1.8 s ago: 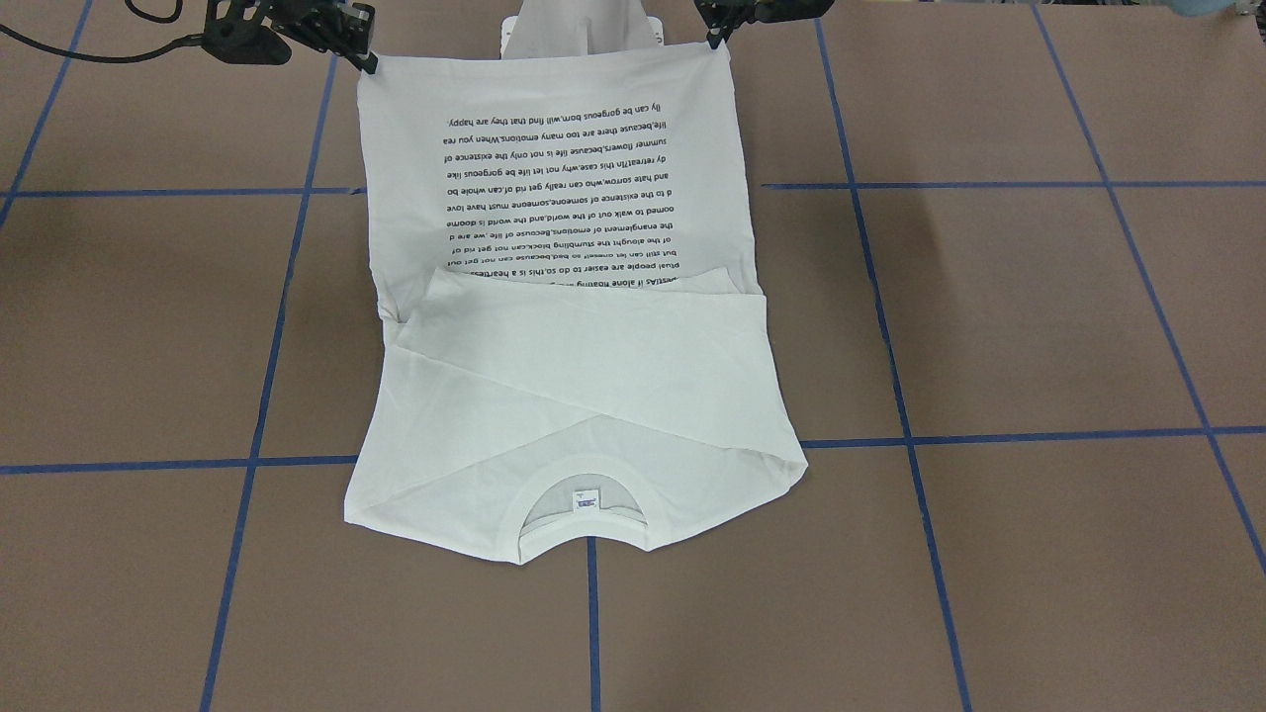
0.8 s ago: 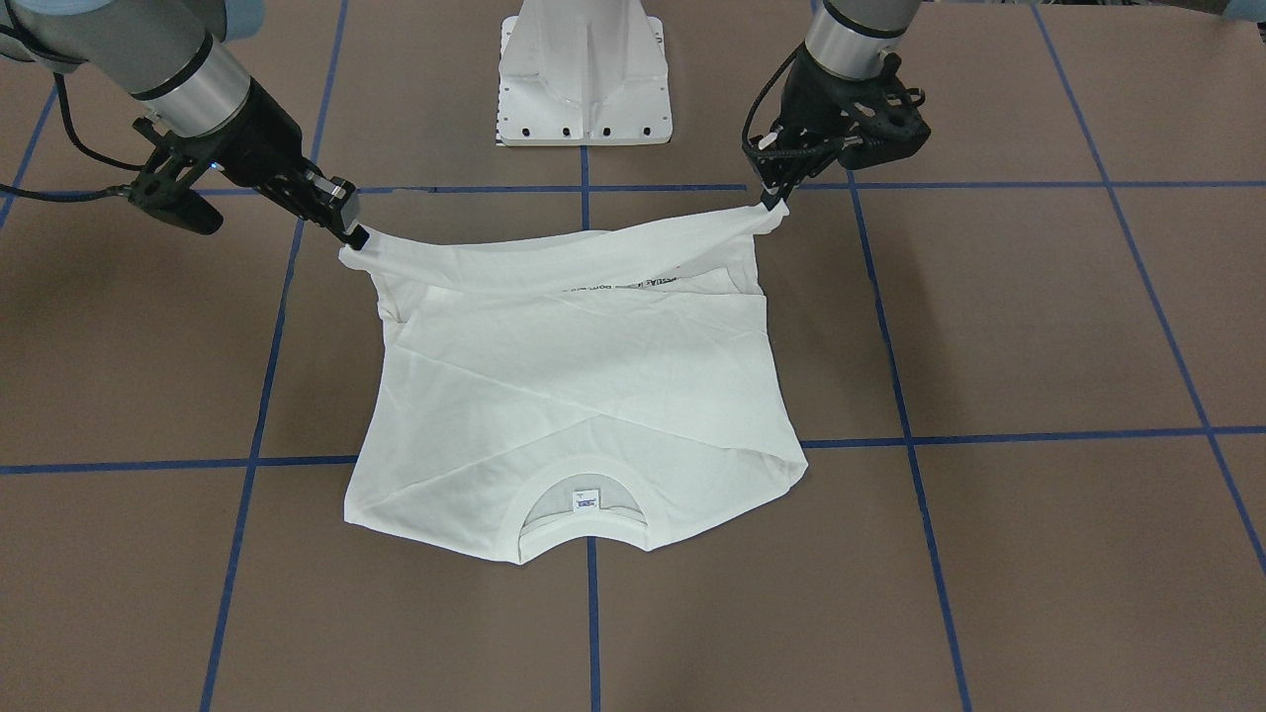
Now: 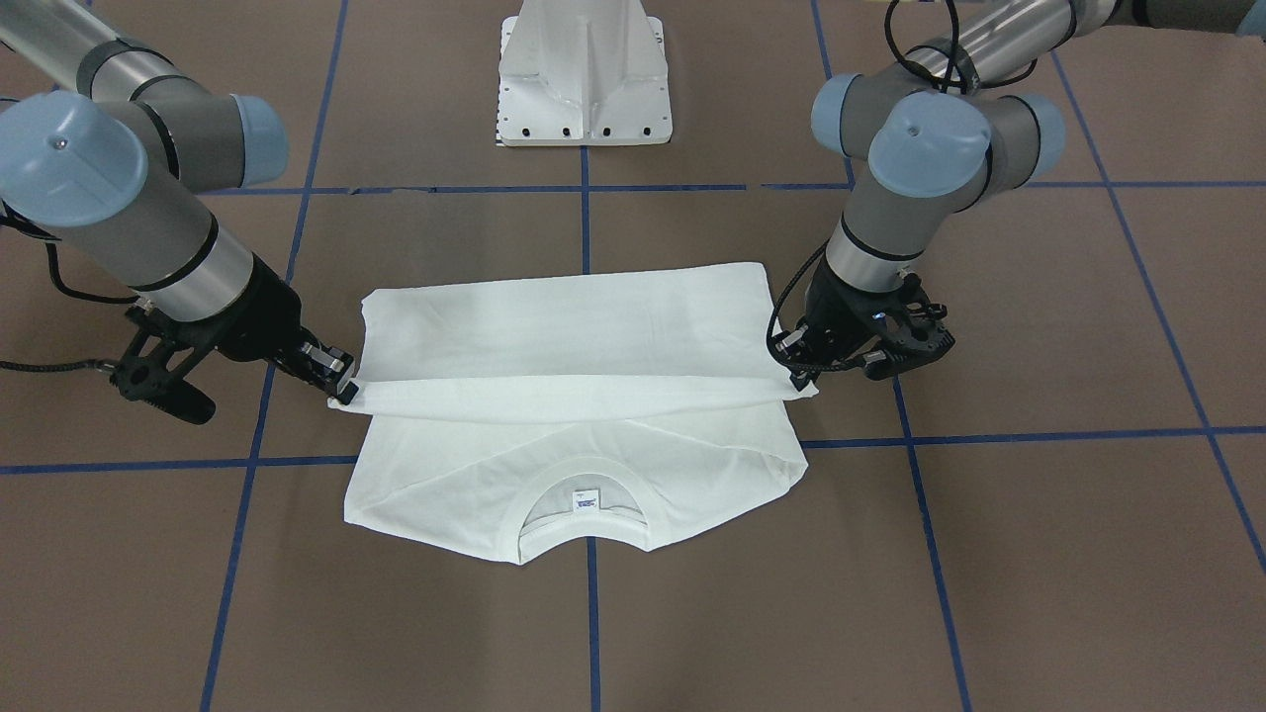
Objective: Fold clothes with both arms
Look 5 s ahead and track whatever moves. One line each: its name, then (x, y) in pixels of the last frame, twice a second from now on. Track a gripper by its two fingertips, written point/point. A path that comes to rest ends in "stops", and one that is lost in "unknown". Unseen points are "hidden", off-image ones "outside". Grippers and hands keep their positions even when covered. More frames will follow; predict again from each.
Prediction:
white T-shirt: (578, 405) (578, 408) (578, 410) (578, 411) (579, 411) (580, 411) (580, 411) (580, 411) (580, 411) (580, 411) (544, 396)
robot's left gripper: (801, 381)/(798, 382) (809, 416)/(807, 417) (807, 440)/(804, 441) (802, 443)/(800, 444) (804, 449)/(799, 450) (827, 445)/(783, 462) (834, 436)/(779, 456) (834, 416)/(769, 437) stops
robot's right gripper: (350, 393)/(347, 392) (365, 452)/(362, 451) (377, 475)/(374, 474) (381, 479)/(378, 478) (388, 475)/(384, 473) (399, 481)/(358, 466) (384, 415)/(318, 399) (391, 338)/(329, 325) (403, 325)/(349, 315) (409, 317)/(369, 310) (393, 317)/(377, 314)

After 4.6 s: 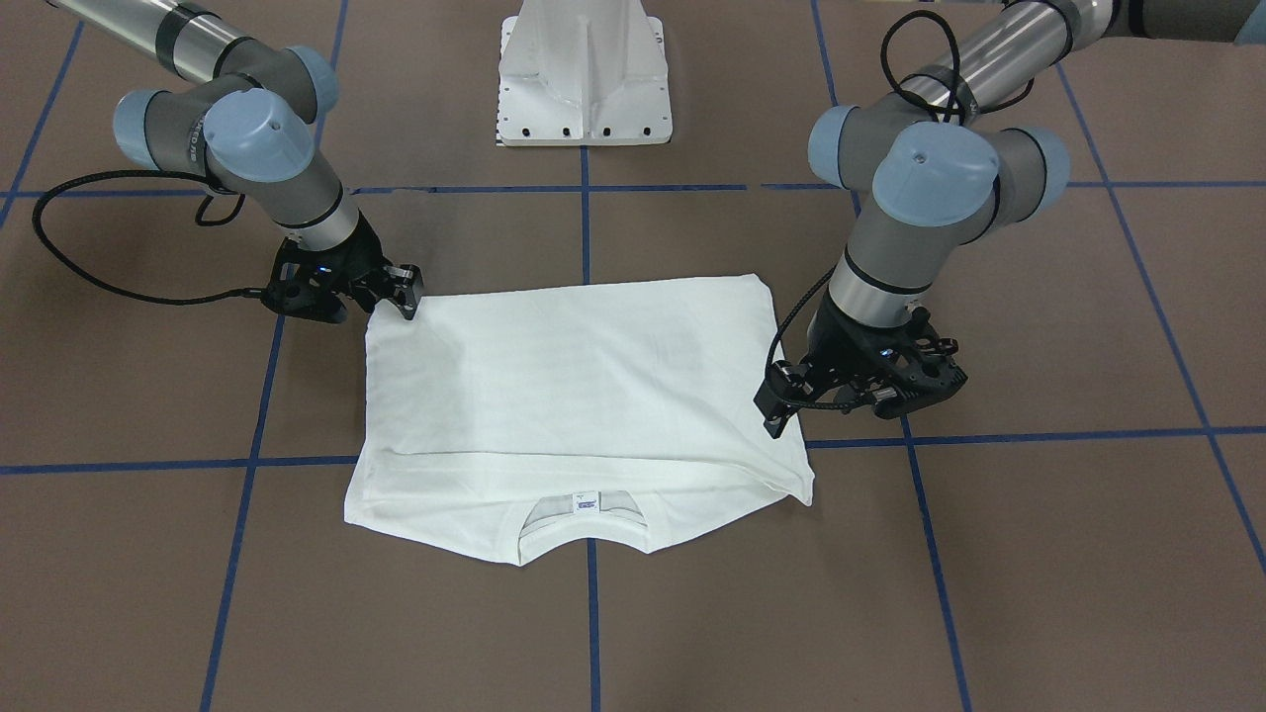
white T-shirt: (580, 411) (538, 393) (497, 375) (464, 347) (438, 309) (412, 272) (398, 251) stops
robot's left gripper: (837, 410)/(772, 431) (835, 409)/(771, 430) (832, 406)/(768, 427) (831, 406)/(767, 426) (833, 404)/(768, 424) (830, 400)/(764, 419) (767, 356)/(704, 371) (669, 257)/(611, 269) (633, 210)/(579, 222) (628, 225)/(574, 235) (622, 228)/(575, 237)
robot's right gripper: (411, 316)/(370, 309) (383, 317)/(376, 316) (324, 291)/(324, 291) (289, 195)/(288, 195) (308, 88)/(308, 88) (357, 58)/(323, 57) (385, 125)/(324, 123) (357, 214)/(296, 209) (343, 242)/(283, 236) (338, 247)/(277, 240) (332, 248)/(272, 241)

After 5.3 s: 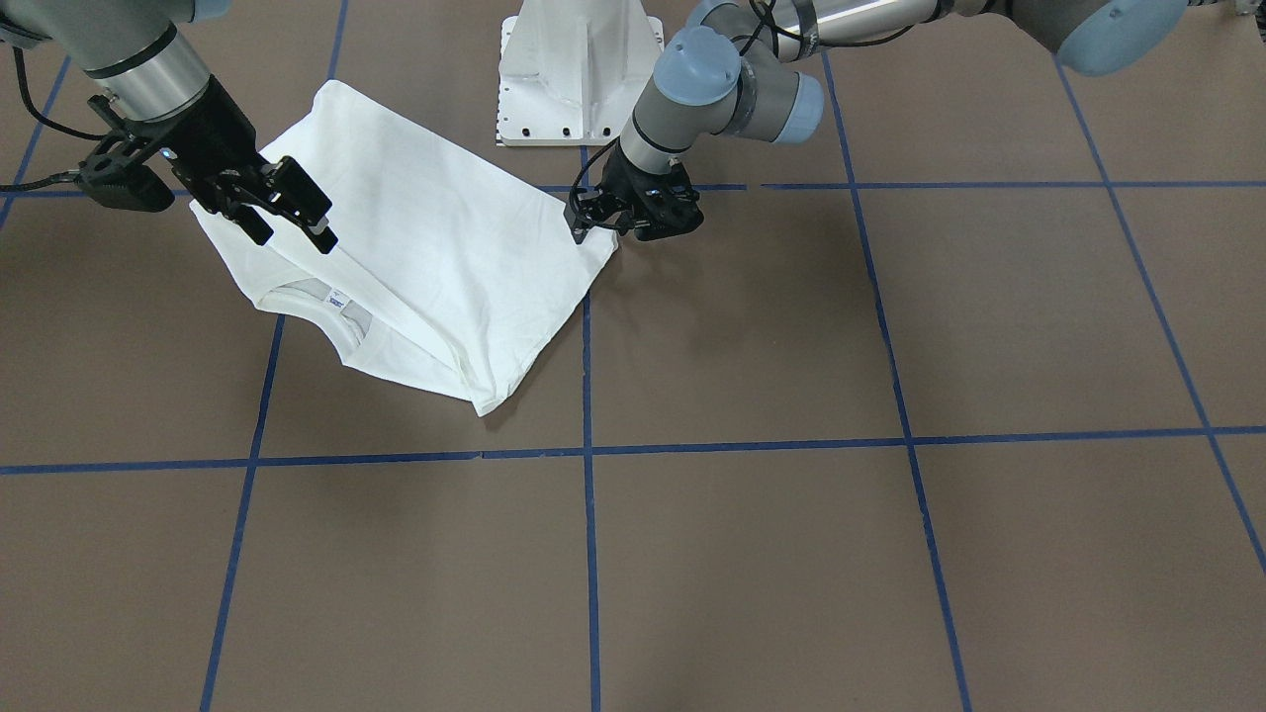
white T-shirt: (398, 251) (398, 251) (424, 265) (458, 287) (507, 333) (555, 379) (584, 411) (588, 427) (591, 439) stops
robot's left gripper: (617, 231)/(576, 239) (604, 234)/(579, 238) (595, 243)/(594, 244) (636, 300)/(635, 300) (707, 379)/(706, 380) (754, 447)/(753, 448) (736, 536)/(735, 536) (724, 578)/(722, 578) (792, 598)/(727, 607) (849, 558)/(773, 559) (867, 466)/(797, 456)
robot's right gripper: (330, 249)/(270, 242) (326, 251)/(266, 243) (315, 256)/(256, 248) (321, 263)/(260, 255) (341, 276)/(280, 269) (348, 279)/(287, 271) (351, 278)/(290, 271) (352, 281)/(291, 273) (371, 296)/(307, 289) (413, 310)/(341, 301) (458, 365)/(382, 352)

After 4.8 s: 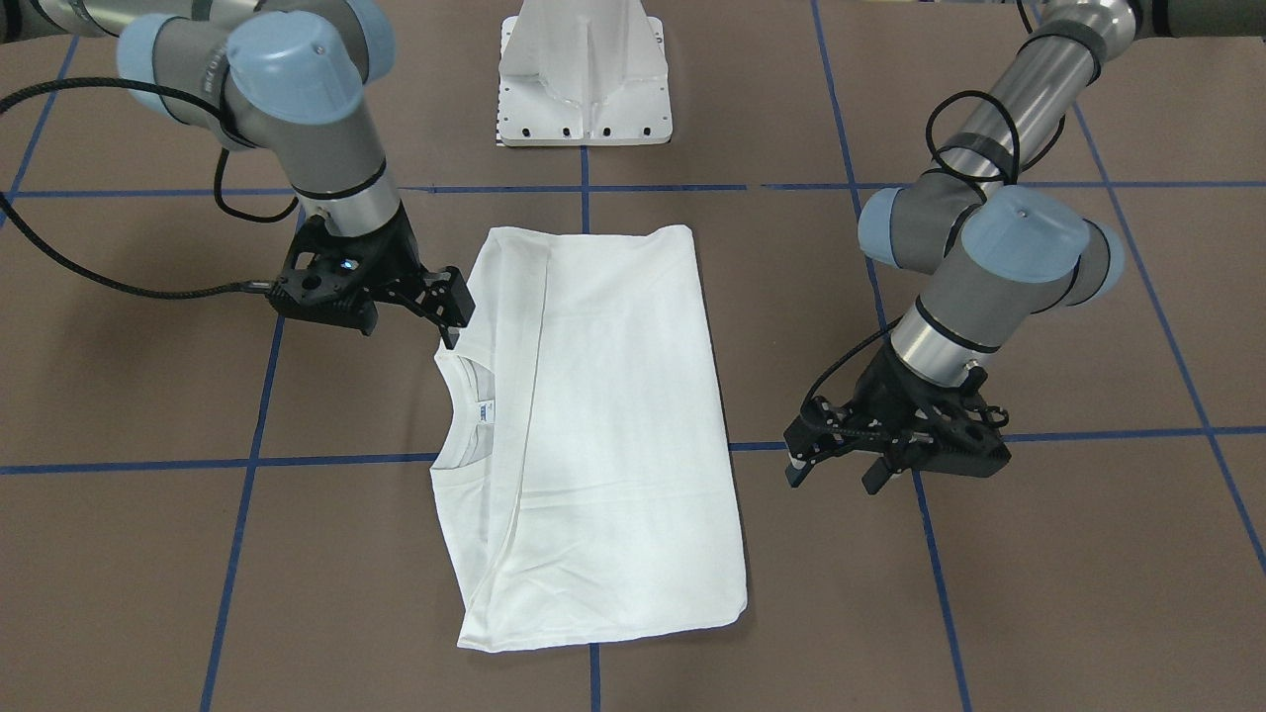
robot's left gripper: (862, 489)/(791, 482) (871, 442)/(802, 430) stops
robot's right gripper: (450, 344)/(374, 332) (481, 407)/(404, 394) (519, 423)/(443, 411) (528, 440)/(453, 430) (529, 464)/(454, 456) (530, 474)/(455, 467) (529, 483)/(455, 477) (518, 484)/(444, 480) (479, 501)/(403, 499) (438, 495)/(359, 496) (444, 471)/(364, 474)

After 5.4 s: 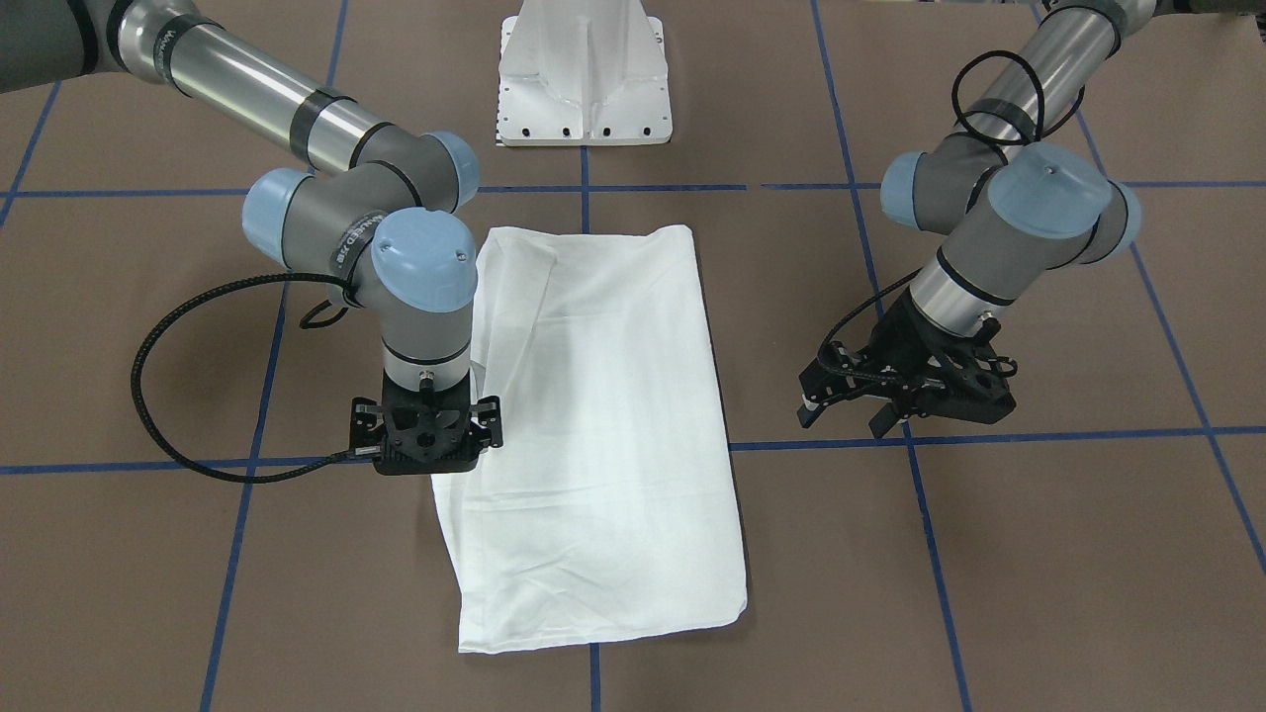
robot's right gripper: (482, 454)/(403, 458) (525, 423)/(451, 426) (519, 415)/(446, 417) (504, 411)/(431, 412) (469, 385)/(395, 384) (451, 372)/(377, 371) (479, 357)/(404, 359) (512, 358)/(441, 361) (513, 356)/(444, 359) (503, 355)/(434, 357) (465, 347)/(394, 350)

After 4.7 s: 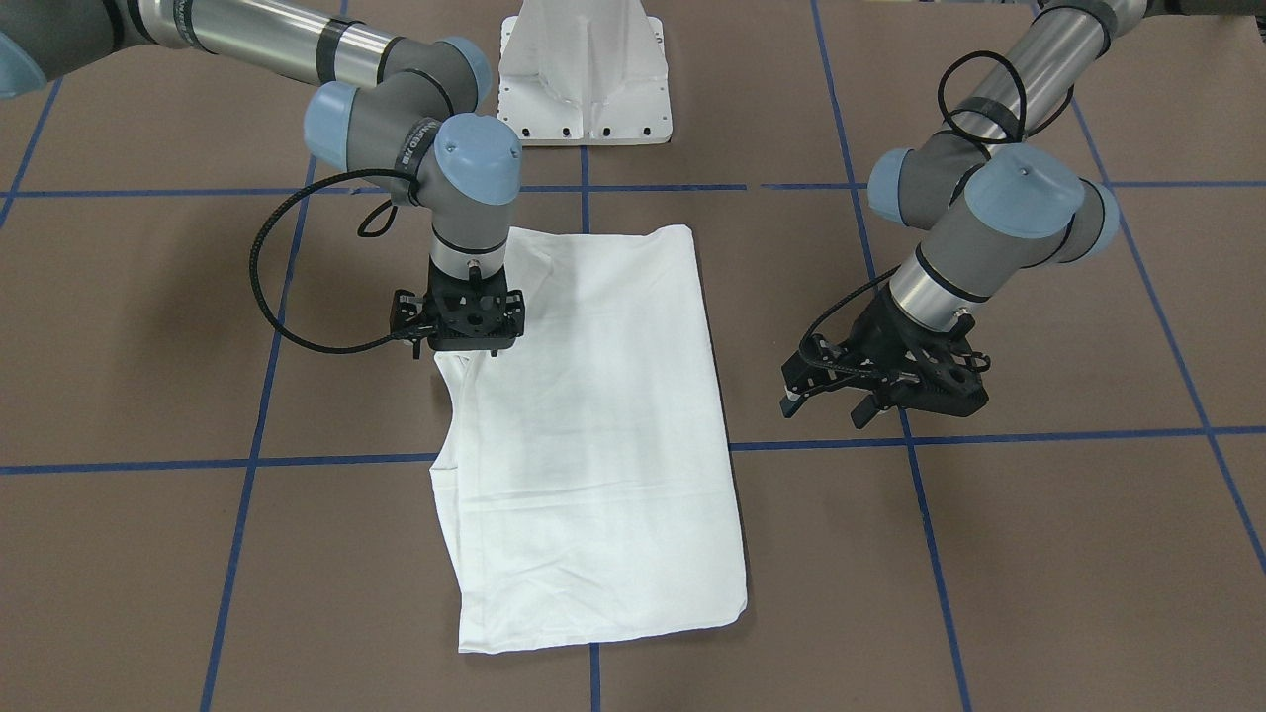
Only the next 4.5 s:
robot's left gripper: (850, 423)/(785, 412) (845, 421)/(781, 410) (843, 420)/(778, 409) (835, 409)/(771, 399) (771, 308)/(717, 308) (711, 226)/(661, 236) (694, 217)/(647, 229) (696, 226)/(650, 240) (692, 232)/(652, 245) (687, 242)/(652, 254)
robot's right gripper: (489, 353)/(419, 355) (446, 342)/(374, 344) (425, 323)/(351, 326) (442, 297)/(367, 303) (459, 247)/(384, 252) (468, 222)/(393, 228) stops

